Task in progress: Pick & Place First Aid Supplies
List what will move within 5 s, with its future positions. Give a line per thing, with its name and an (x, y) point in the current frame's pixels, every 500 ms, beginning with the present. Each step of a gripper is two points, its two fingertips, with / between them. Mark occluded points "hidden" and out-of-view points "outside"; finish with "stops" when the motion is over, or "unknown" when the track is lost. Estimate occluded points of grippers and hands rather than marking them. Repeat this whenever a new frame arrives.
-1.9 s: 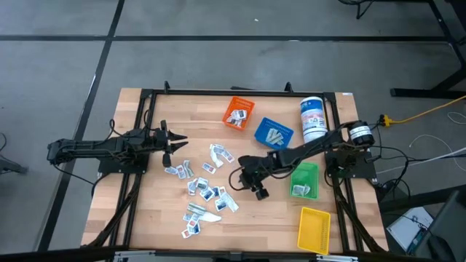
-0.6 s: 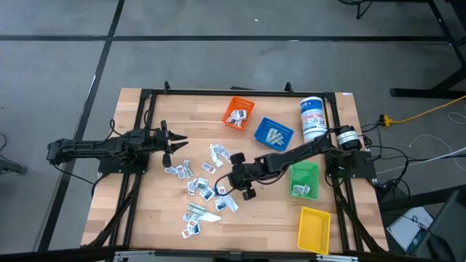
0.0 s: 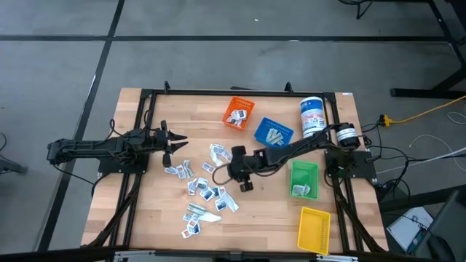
small red and white packet: (228, 156) (228, 156) (228, 156) hidden (245, 188) hidden hidden hidden hidden hidden (308, 229)
robot's right gripper: (231, 175)/(230, 168) (226, 162)/(227, 155) (229, 162)/(229, 158) (232, 165)/(232, 164) (241, 184)/(241, 183) (256, 204)/(256, 204) (277, 220)/(277, 220) (298, 230)/(298, 229) (307, 229)/(307, 229) (313, 227)/(313, 226) (309, 228)/(309, 225)

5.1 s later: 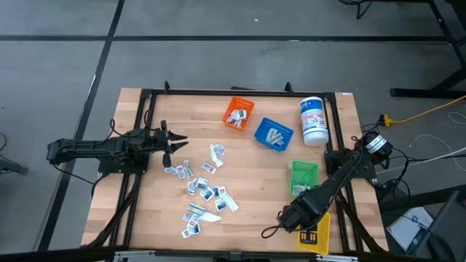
long white wrapped bandage: (229, 202) (229, 202) (229, 202) (229, 202) (229, 202) (231, 198) (234, 182) (237, 169) stops
robot's right gripper: (309, 228)/(309, 224) (299, 226)/(299, 220) (270, 209)/(269, 203) (238, 197)/(236, 191) (229, 203)/(228, 197) (233, 203)/(232, 198) (239, 178)/(239, 172) (238, 170)/(239, 164) (238, 180)/(239, 174) stops

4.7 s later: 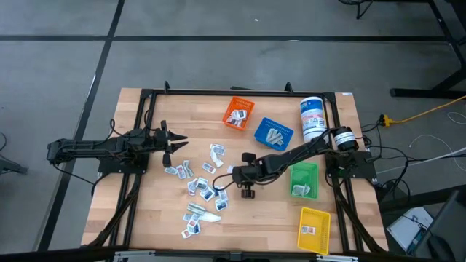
long white wrapped bandage: (237, 172) (238, 172) (240, 172) (239, 172) (238, 172) (237, 172) (240, 159) (254, 142) (269, 132) (272, 135) (272, 135)
robot's right gripper: (240, 177)/(240, 176) (242, 176)/(242, 176) (246, 174)/(246, 174) (247, 177)/(247, 171) (247, 174)/(247, 174) (242, 173)/(242, 173) (243, 162)/(243, 162) (264, 143)/(264, 143) (274, 135)/(274, 135) (275, 136)/(277, 134) (267, 138)/(270, 133)

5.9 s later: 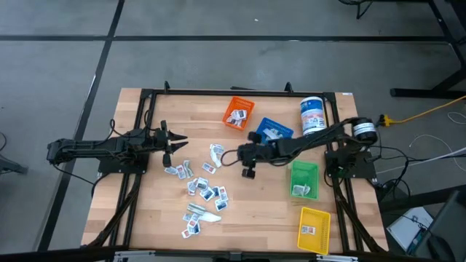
bent white wrapped bandage: (216, 158) (216, 158) (216, 158) (216, 158) (216, 158) (218, 161) (228, 161) (245, 148) (262, 137) (271, 132) (272, 132)
robot's right gripper: (238, 158)/(239, 152) (226, 173)/(225, 168) (218, 182)/(217, 176) (216, 169)/(216, 163) (215, 165)/(215, 160) (220, 169)/(220, 169) (231, 167)/(231, 167) (244, 157)/(244, 157) (264, 142)/(264, 142) (271, 139)/(271, 139) (273, 136)/(274, 135)

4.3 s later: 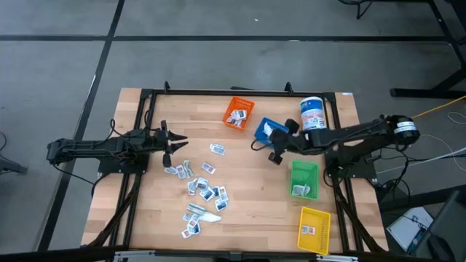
robot's right gripper: (271, 139)/(271, 139) (272, 137)/(272, 137) (274, 135)/(274, 134) (272, 137)/(275, 131) (258, 149)/(260, 141) (245, 178)/(242, 170) (234, 193)/(230, 186) (218, 194)/(214, 188) (215, 195)/(210, 189) stops

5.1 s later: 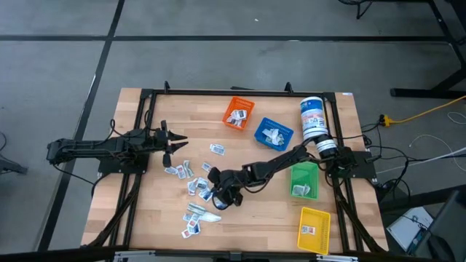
blue and white wipe packet: (206, 194) (204, 194) (204, 192) (206, 190) (213, 184) (226, 174) (252, 168) (276, 167) (288, 174) hidden hidden
robot's right gripper: (213, 195)/(210, 192) (211, 195)/(208, 192) (210, 194)/(210, 194) (211, 193)/(210, 193) (216, 186)/(216, 186) (228, 177)/(228, 177) (256, 170)/(256, 170) (279, 168)/(279, 168) (295, 179)/(295, 179) (304, 184)/(304, 183) (308, 185)/(310, 181)

